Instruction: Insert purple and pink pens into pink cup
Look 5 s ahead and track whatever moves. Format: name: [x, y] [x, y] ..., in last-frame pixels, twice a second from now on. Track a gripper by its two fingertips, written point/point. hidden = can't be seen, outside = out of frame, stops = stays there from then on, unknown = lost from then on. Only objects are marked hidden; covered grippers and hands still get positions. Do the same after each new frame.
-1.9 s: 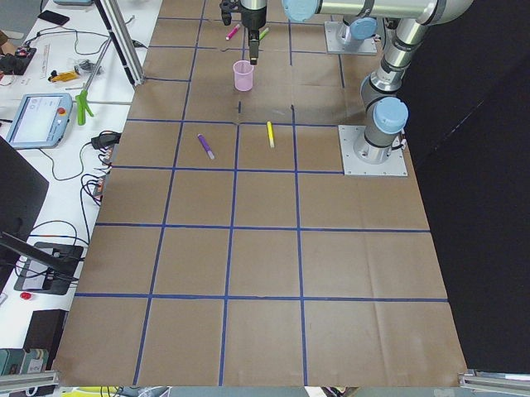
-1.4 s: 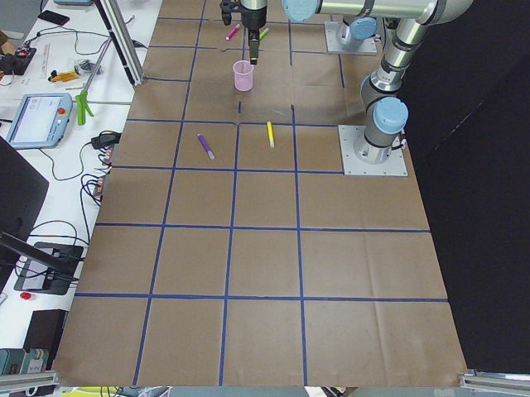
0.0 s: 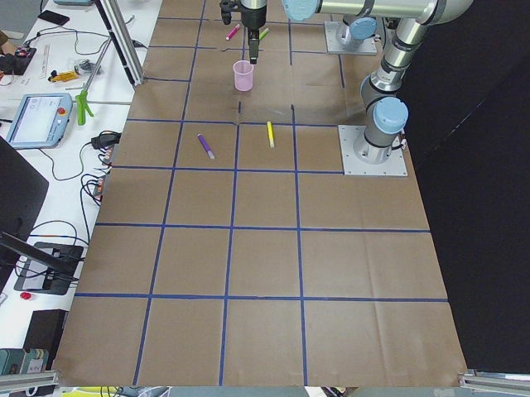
robot's left gripper: [253, 64]/[253, 46] [253, 64]/[253, 47] [254, 65]/[253, 47] [254, 64]/[253, 47] [251, 67]/[255, 50] [239, 82]/[254, 68] [220, 106]/[239, 96] [209, 125]/[228, 116] [202, 138]/[221, 130] [194, 143]/[213, 137] [196, 144]/[210, 139]
robot's right gripper: outside outside outside outside [242, 7]/[229, 3] [243, 21]/[231, 18] [240, 31]/[227, 26] [239, 37]/[227, 31] [240, 36]/[227, 31] [238, 35]/[228, 31] [236, 34]/[230, 31]

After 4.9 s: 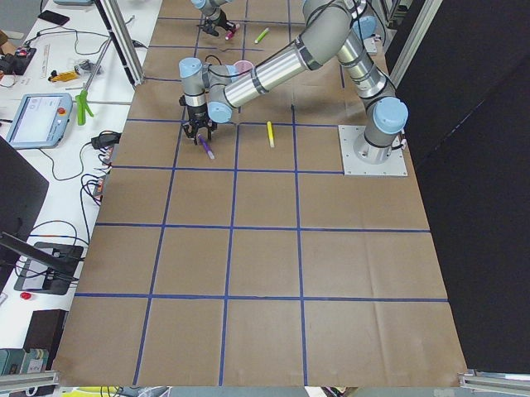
purple pen: [205, 146] [205, 143] [212, 125] [223, 95] [232, 71] [235, 61] [238, 55] [239, 64] [240, 67] [242, 69] [243, 72]
robot's left gripper: [196, 144]/[210, 139] [201, 142]/[205, 141] [201, 116]/[205, 116] [214, 80]/[218, 80] [229, 57]/[233, 56] [230, 43]/[234, 42] [236, 39]/[240, 38] [235, 49]/[239, 48] [238, 56]/[242, 56] [237, 60]/[244, 58] [233, 59]/[250, 53]
robot's right gripper: [237, 34]/[230, 31] [235, 33]/[232, 32] [234, 33]/[232, 32] [232, 31]/[230, 30] [227, 12]/[224, 11] outside outside outside outside stops

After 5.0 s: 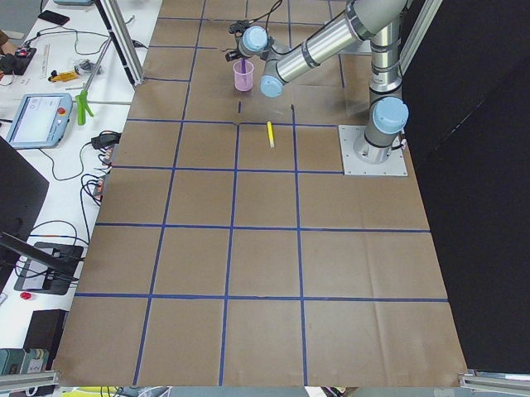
pink pen: hidden hidden hidden hidden [236, 41] [238, 48] [241, 58] [243, 66] [243, 68] stops
robot's left gripper: [233, 59]/[250, 52] [234, 53]/[252, 42] [240, 69]/[253, 55] [243, 85]/[248, 69] [247, 75]/[248, 59] [243, 64]/[247, 48] [247, 60]/[250, 44] stops
robot's right gripper: outside outside [250, 1]/[246, 0] [245, 16]/[241, 16] [238, 39]/[235, 38] [243, 52]/[239, 51] [244, 62]/[241, 61] [246, 68]/[242, 67] [249, 61]/[235, 57] [247, 38]/[231, 34] [248, 5]/outside

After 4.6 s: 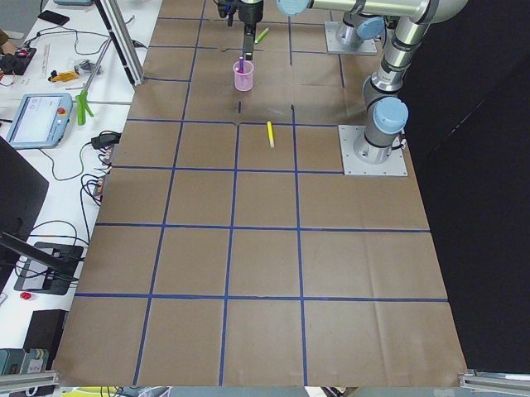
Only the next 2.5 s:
robot's right gripper: [246, 31]/[232, 27] [249, 0]/outside outside outside outside outside

